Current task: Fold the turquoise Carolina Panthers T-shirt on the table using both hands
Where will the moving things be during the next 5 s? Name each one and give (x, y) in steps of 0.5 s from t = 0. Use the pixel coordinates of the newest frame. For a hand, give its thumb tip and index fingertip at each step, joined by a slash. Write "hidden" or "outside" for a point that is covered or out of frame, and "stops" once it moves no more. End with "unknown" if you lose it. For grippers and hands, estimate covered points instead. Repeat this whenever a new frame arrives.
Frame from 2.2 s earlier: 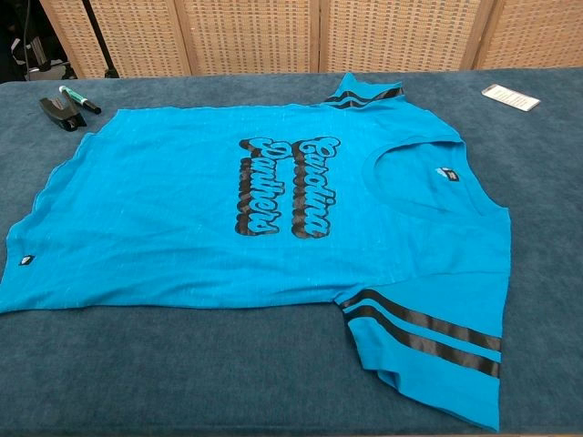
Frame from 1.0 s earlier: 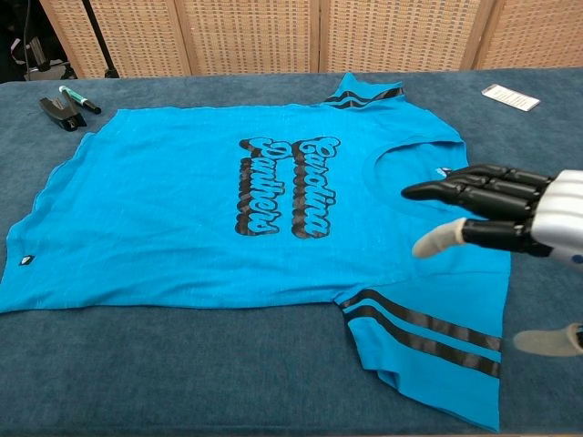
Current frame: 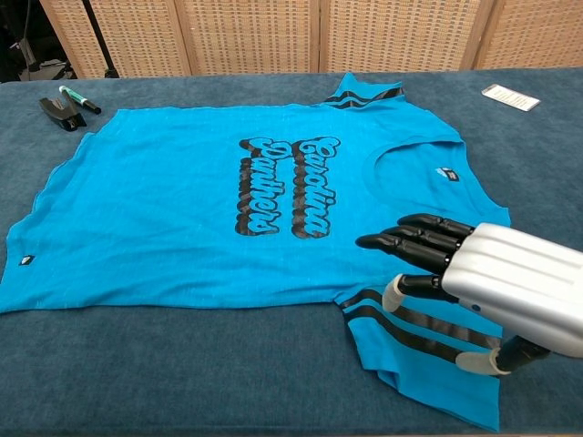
left robot hand: outside outside outside outside outside outside outside (0, 314)/(0, 249) (1, 311)/(17, 261) (4, 298)/(22, 266) (4, 287)/(10, 274)
right robot hand: (457, 361)/(389, 309) (451, 360)/(388, 306) (443, 329)/(405, 297) (434, 310)/(425, 308) (432, 302)/(422, 299) (437, 296)/(427, 293) (444, 301)/(433, 299) (439, 303)/(429, 301) (441, 300)/(430, 298) (441, 299)/(430, 297) (439, 305)/(429, 302)

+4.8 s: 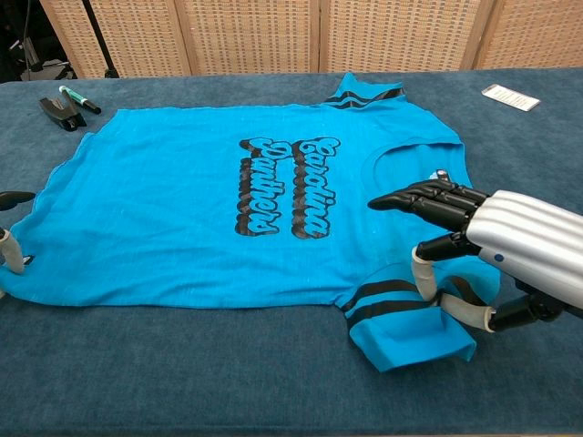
turquoise Carolina Panthers T-shirt: (273, 215) (272, 216) (269, 219) (271, 256) (271, 286) (274, 316) (276, 333) (276, 334) (279, 298) (281, 244) (270, 215)
left robot hand: (8, 289)/(19, 271) (0, 283)/(0, 275) (0, 276)/(0, 269) (0, 310)/(0, 301) (0, 352)/(0, 343) (0, 400)/(0, 391) (0, 429)/(0, 420) (0, 415)/(0, 406) (0, 319)/(0, 309) (9, 203)/(8, 193) (30, 154)/(29, 144)
right robot hand: (440, 300)/(430, 298) (438, 310)/(427, 307) (436, 317)/(426, 315) (465, 379)/(452, 378) (507, 435)/(492, 435) (562, 435)/(552, 435) (581, 435)/(581, 435) (580, 435)/(572, 434) (537, 339)/(519, 334) (464, 178)/(451, 171) (427, 132)/(418, 126)

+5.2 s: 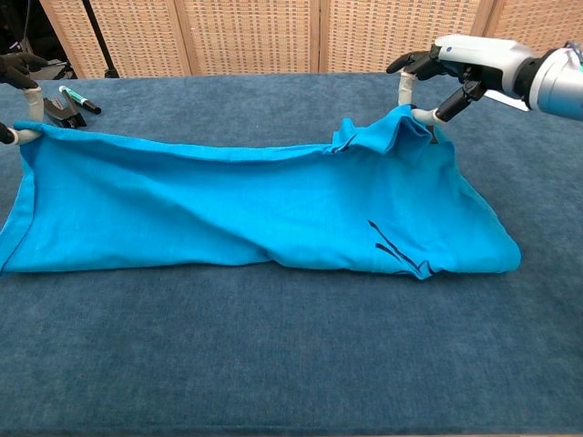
left robot hand: (39, 134)/(37, 125) (70, 138)/(68, 130) (76, 134)/(90, 89) (64, 118)/(79, 66) (42, 118)/(61, 66) (32, 113)/(52, 57) (16, 110)/(17, 52) (11, 134)/(0, 83) (5, 191)/(16, 136) (0, 247)/(40, 182) (0, 262)/(54, 201)
right robot hand: (412, 114)/(404, 108) (401, 116)/(395, 110) (398, 117)/(390, 111) (393, 116)/(386, 104) (387, 125)/(384, 70) (402, 86)/(411, 24) (463, 78)/(480, 0) outside outside outside outside

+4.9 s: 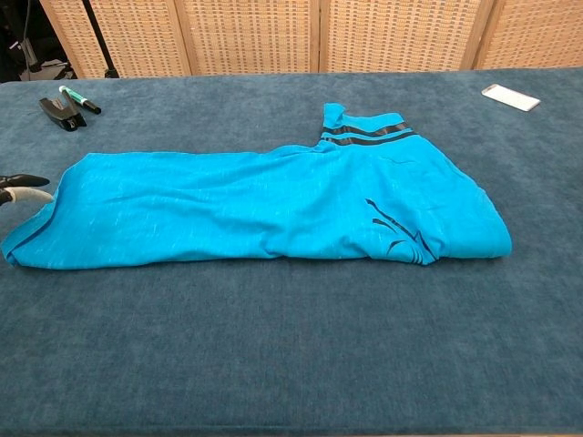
turquoise Carolina Panthers T-shirt: (271, 199) (271, 199) (271, 199) (271, 199) (271, 199) (260, 200) (206, 206) (129, 215) (65, 221) (47, 222) (64, 216)
left robot hand: (0, 259)/(53, 198) (5, 267)/(58, 209) (17, 266)/(65, 215) (23, 259)/(55, 236) (19, 247)/(30, 239) (14, 237)/(25, 229) outside outside outside outside outside

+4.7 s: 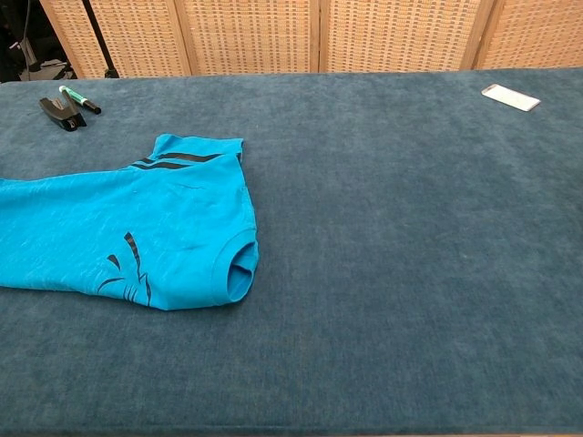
turquoise Carolina Panthers T-shirt: (49, 222) (75, 211) (115, 192) (138, 227) (141, 231) stops
left robot hand: outside outside (73, 44)/(91, 25) (176, 211)/(202, 208) (175, 257)/(236, 182) (161, 212)/(223, 103) (169, 169)/(209, 97) (181, 174)/(206, 141) (182, 188)/(201, 165) (183, 197)/(198, 174) (186, 194)/(197, 179)

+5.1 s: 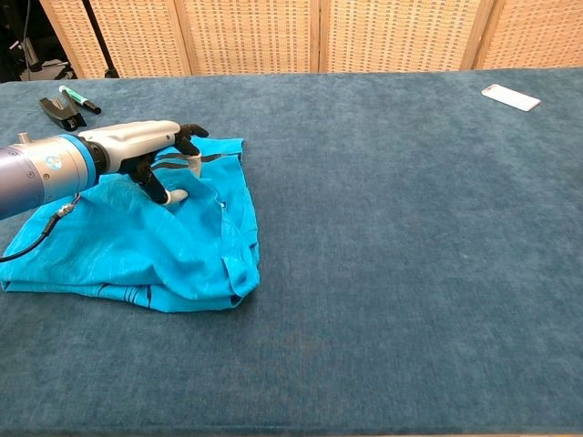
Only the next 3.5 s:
left robot hand: (187, 193)/(197, 179) (186, 186)/(195, 173) (192, 164)/(203, 152) (210, 142)/(224, 133) (233, 147)/(249, 140) (244, 163)/(260, 156) (250, 168)/(292, 122) (213, 149)/(253, 67)

